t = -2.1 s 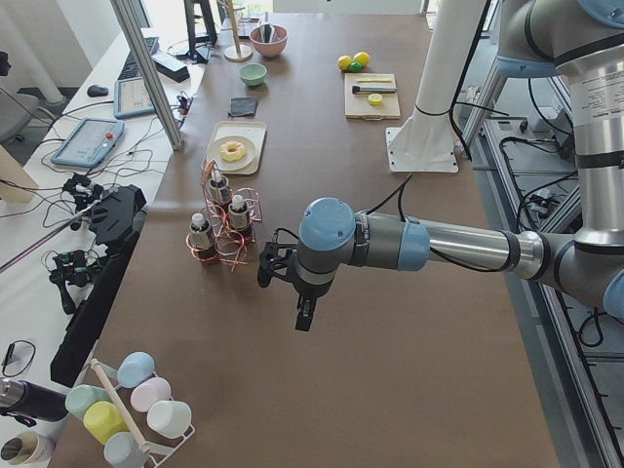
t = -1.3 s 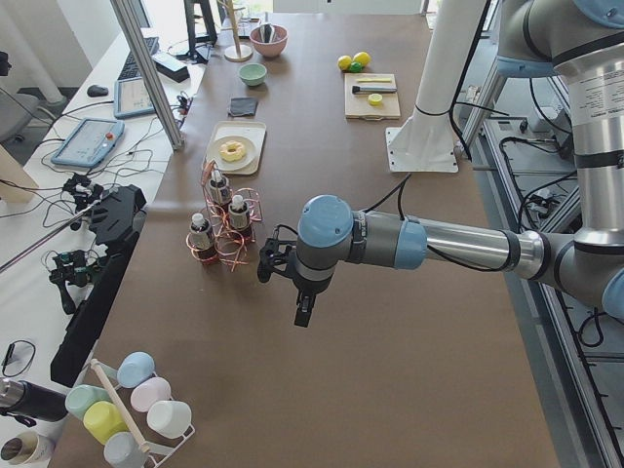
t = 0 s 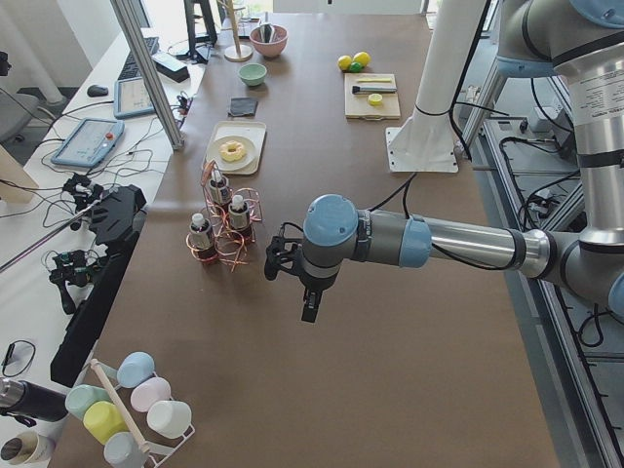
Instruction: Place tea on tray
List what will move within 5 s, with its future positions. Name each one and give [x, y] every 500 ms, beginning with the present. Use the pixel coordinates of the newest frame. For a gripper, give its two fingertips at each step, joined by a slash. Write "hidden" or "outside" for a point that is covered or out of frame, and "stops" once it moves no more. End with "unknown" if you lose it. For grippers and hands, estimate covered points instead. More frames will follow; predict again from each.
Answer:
robot's left gripper: [308, 315]/[315, 280] [311, 307]/[318, 272] [309, 304]/[317, 269] [307, 299]/[316, 265] [306, 297]/[315, 263] [305, 297]/[315, 264] [282, 262]/[293, 230] [257, 213]/[268, 183] [239, 200]/[251, 176] [230, 197]/[242, 176] [232, 202]/[242, 182]

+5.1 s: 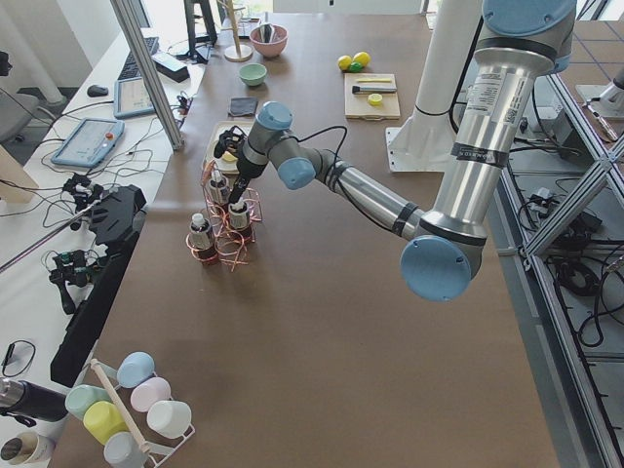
tea bottle with white cap: [240, 219] [240, 219] [240, 219] [240, 219] [240, 213] [239, 200] [239, 188] [259, 166] [295, 139] [310, 131] [317, 131]
robot's left gripper: [232, 203]/[242, 183] [237, 206]/[245, 185] [236, 211]/[243, 190] [235, 211]/[241, 192] [236, 205]/[239, 197] [228, 199]/[231, 191] [223, 179]/[225, 170] [259, 145]/[261, 136] [294, 118]/[294, 110] [316, 108]/[316, 102] [323, 111]/[323, 106]

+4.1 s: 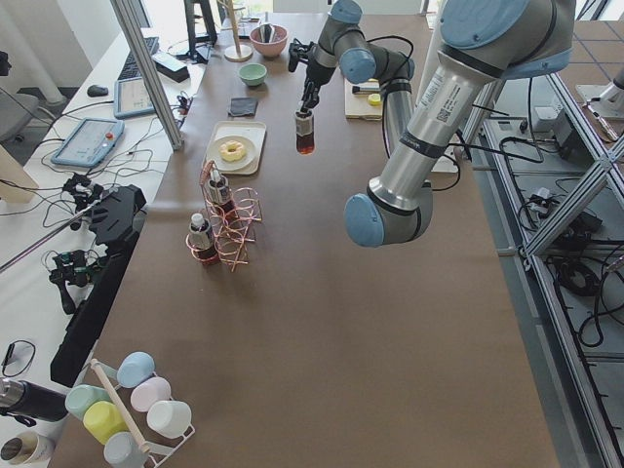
tea bottle with white cap: [305, 131] [312, 131] [319, 131] [326, 131] stops
robot's left gripper: [303, 113]/[303, 106] [319, 108]/[319, 102] [325, 112]/[325, 107] [327, 114]/[327, 109] [328, 115]/[327, 103] [315, 122]/[317, 106] [288, 147]/[294, 131] [269, 198]/[279, 179] [262, 218]/[275, 197] stops
robot's right gripper: [327, 5]/outside [327, 5]/outside [327, 6]/outside [327, 8]/[322, 1] [325, 9]/[319, 2] [322, 13]/[317, 6] [317, 41]/[313, 35] [325, 74]/[323, 65] [324, 97]/[321, 86] [323, 108]/[319, 97] [323, 113]/[320, 102]

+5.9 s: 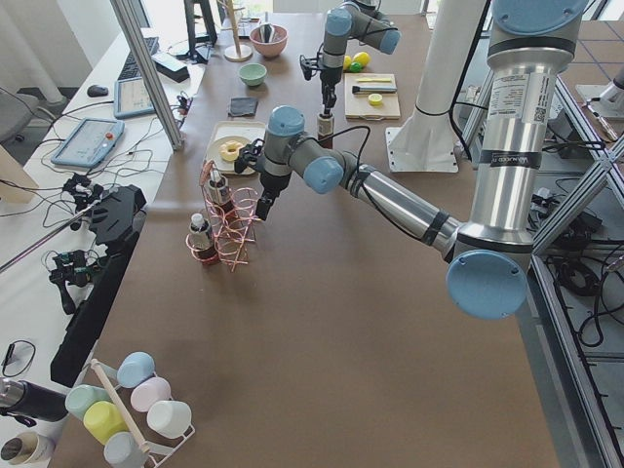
tea bottle with white cap: [326, 131] [311, 118] [286, 115] [260, 112] [240, 111] stops
robot's left gripper: [263, 219]/[275, 198] [262, 219]/[274, 197] [263, 242]/[277, 216] [273, 264]/[286, 236] [276, 268]/[289, 238] [276, 268]/[289, 238] [275, 267]/[288, 238] [275, 270]/[288, 240] [280, 278]/[290, 246] [285, 280]/[292, 248] [297, 291]/[303, 257]
robot's right gripper: [324, 113]/[322, 108] [310, 101]/[309, 96] [275, 86]/[275, 81] [245, 86]/[246, 81] [235, 91]/[237, 86] [233, 95]/[234, 90] [232, 95]/[233, 86] [239, 69]/[242, 59] [276, 28]/[276, 18] [303, 8]/[300, 0] outside

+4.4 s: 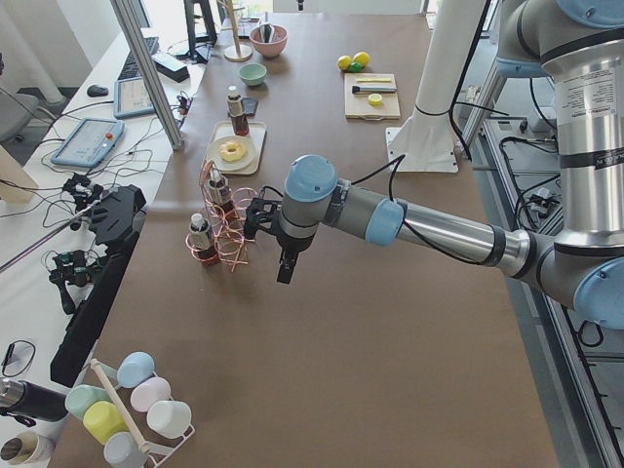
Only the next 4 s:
robot's left gripper: [283, 278]/[291, 246] [296, 290]/[302, 257] [294, 290]/[301, 257] [294, 294]/[303, 261] [293, 298]/[302, 265] [292, 298]/[301, 265] [296, 304]/[303, 270] [302, 311]/[307, 277] [303, 311]/[308, 277]
robot's right gripper: [299, 11]/[296, 2] outside outside stops

